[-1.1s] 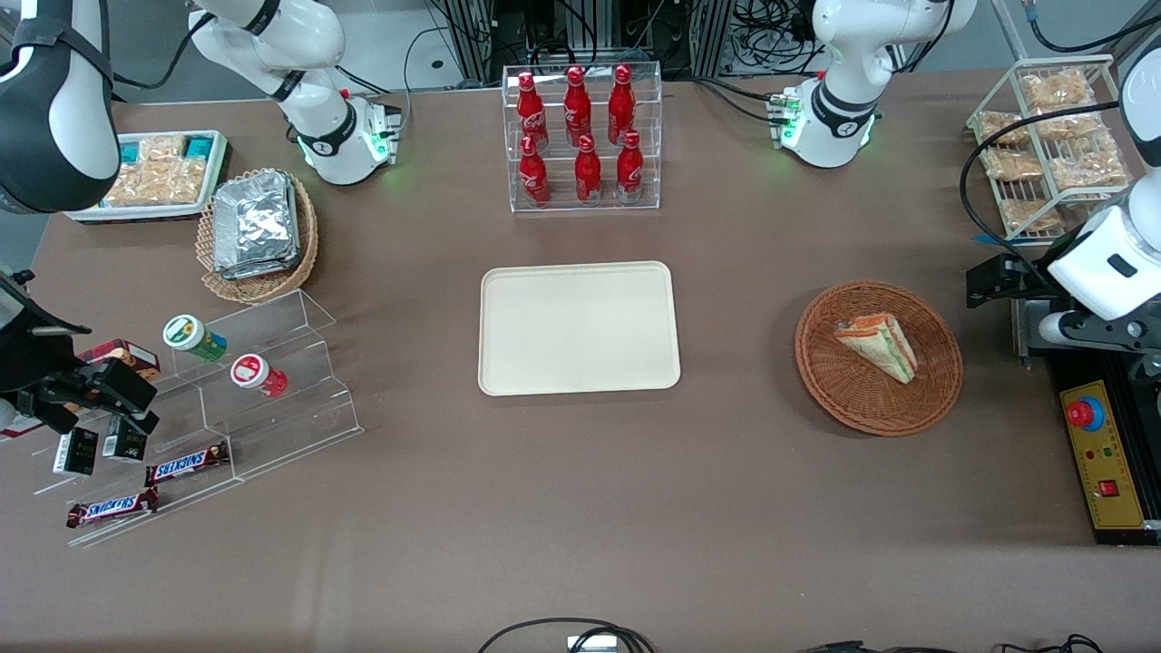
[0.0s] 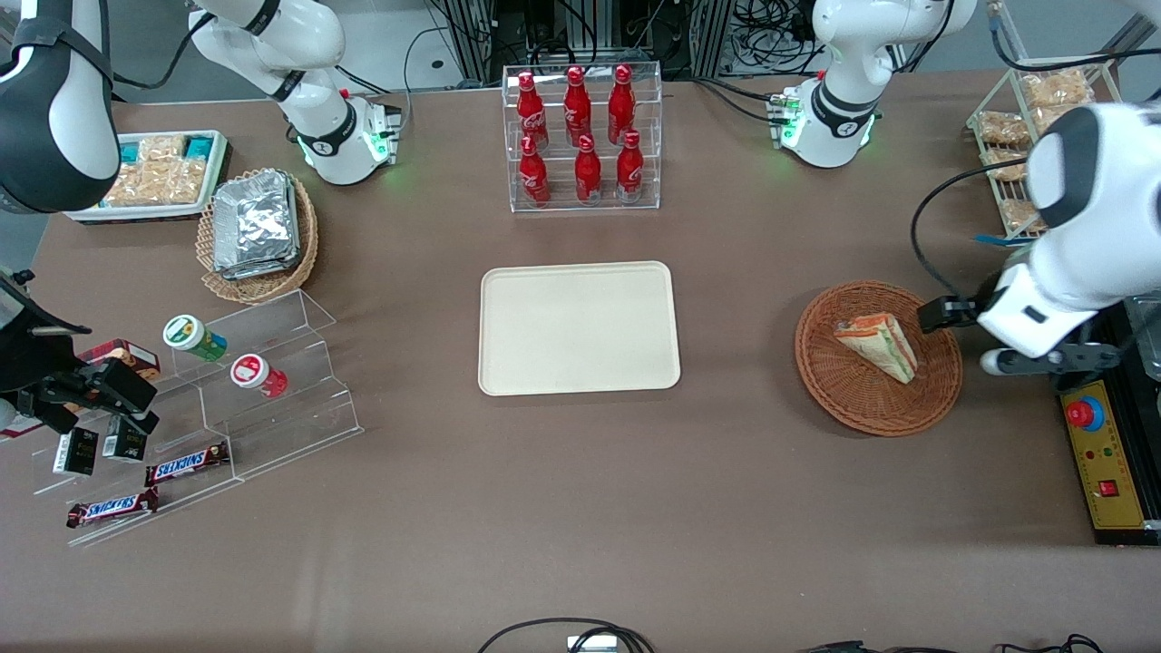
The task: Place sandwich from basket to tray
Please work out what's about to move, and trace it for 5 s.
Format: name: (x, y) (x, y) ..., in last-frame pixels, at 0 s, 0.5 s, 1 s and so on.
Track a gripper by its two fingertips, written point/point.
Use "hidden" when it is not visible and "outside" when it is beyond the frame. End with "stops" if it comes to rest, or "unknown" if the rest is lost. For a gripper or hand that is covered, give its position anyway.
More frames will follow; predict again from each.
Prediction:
wrapped triangular sandwich: (880, 345) (880, 345) (880, 345) (880, 345) (879, 345) (878, 349) (885, 349) (868, 350) (796, 339) (707, 317) (630, 298)
gripper: (925, 328)/(989, 323) (887, 338)/(938, 320) (872, 343)/(913, 318) (868, 346)/(904, 319) (858, 357)/(888, 327) (864, 352)/(878, 338) (871, 348)/(877, 341) (869, 342)/(878, 335) (770, 327)/(781, 324) (673, 292)/(684, 292) (627, 280)/(635, 282)

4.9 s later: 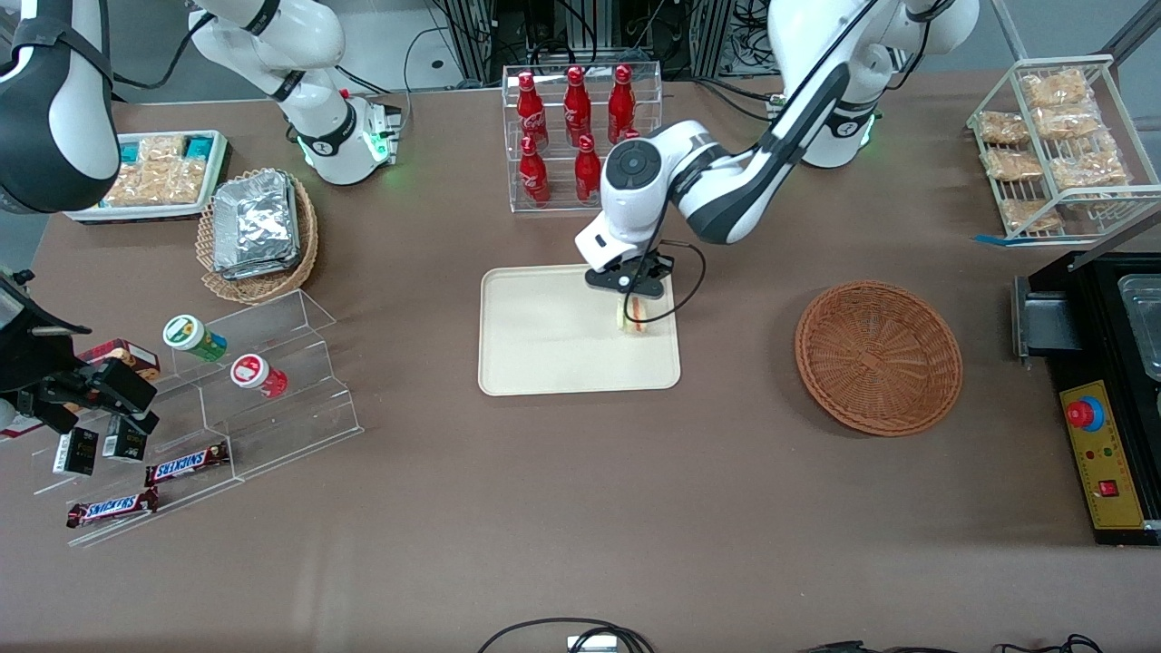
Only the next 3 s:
gripper: (630, 280)/(638, 281) (626, 289)/(638, 291) (607, 291)/(650, 295) (604, 301)/(650, 304) (620, 314)/(672, 312) (681, 349)/(740, 335) (775, 355)/(840, 339)

